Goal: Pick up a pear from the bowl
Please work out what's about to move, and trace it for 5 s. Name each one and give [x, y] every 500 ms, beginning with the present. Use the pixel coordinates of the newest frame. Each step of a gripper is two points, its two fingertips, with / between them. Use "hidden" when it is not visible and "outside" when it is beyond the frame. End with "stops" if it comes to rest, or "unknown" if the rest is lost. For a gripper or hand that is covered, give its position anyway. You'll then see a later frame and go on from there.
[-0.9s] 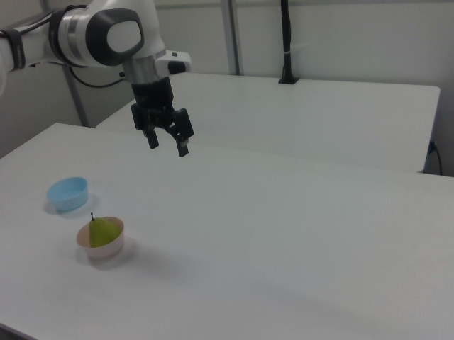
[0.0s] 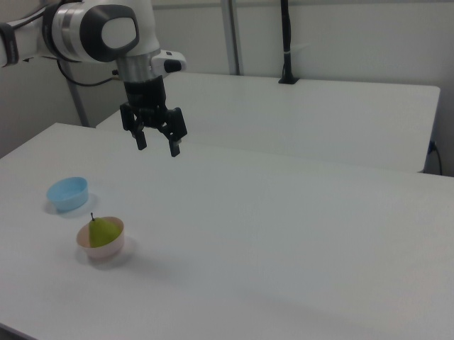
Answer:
green pear: [104, 234] [104, 234] [104, 234] [104, 234] [101, 228] [98, 223] [95, 217] [129, 213] [167, 209] [172, 215] [176, 222]
gripper: [175, 155]/[145, 149] [142, 149]/[110, 147] [114, 182]/[81, 183] [119, 218]/[87, 221] [119, 227]/[90, 231] [116, 230]/[94, 234] [111, 214]/[87, 218] [133, 192]/[109, 193] [184, 206]/[161, 204] [194, 227]/[173, 226] [200, 202]/[171, 201]

